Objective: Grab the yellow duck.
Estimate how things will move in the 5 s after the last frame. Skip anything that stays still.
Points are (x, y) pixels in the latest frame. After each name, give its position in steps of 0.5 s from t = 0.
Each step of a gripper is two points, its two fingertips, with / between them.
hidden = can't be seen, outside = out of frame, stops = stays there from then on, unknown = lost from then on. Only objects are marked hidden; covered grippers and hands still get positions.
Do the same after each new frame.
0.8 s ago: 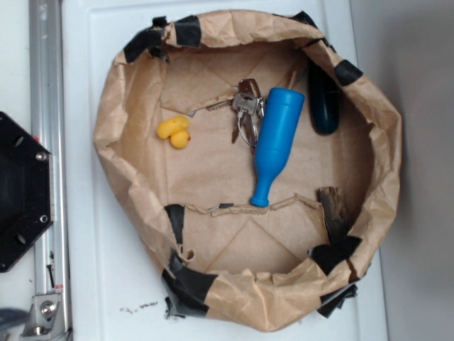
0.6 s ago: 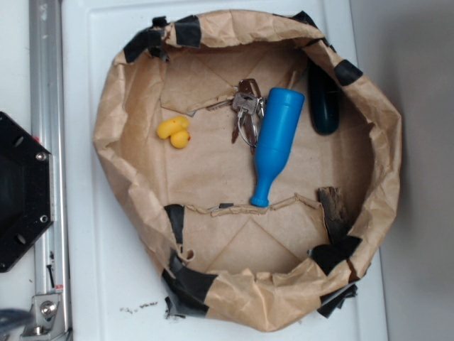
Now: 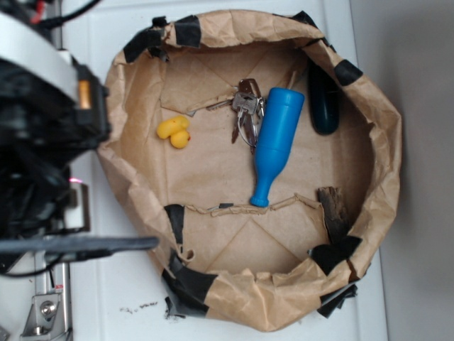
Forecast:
robot's right gripper: (70, 101)/(73, 196) (90, 98)/(96, 187) (179, 81)/(190, 163) (203, 93)/(208, 161) (175, 101)/(174, 168) (151, 92)/(150, 158) (166, 87)/(168, 150) (181, 86)/(186, 148) (190, 99)/(195, 158) (175, 134)/(179, 173) (188, 108)/(195, 150)

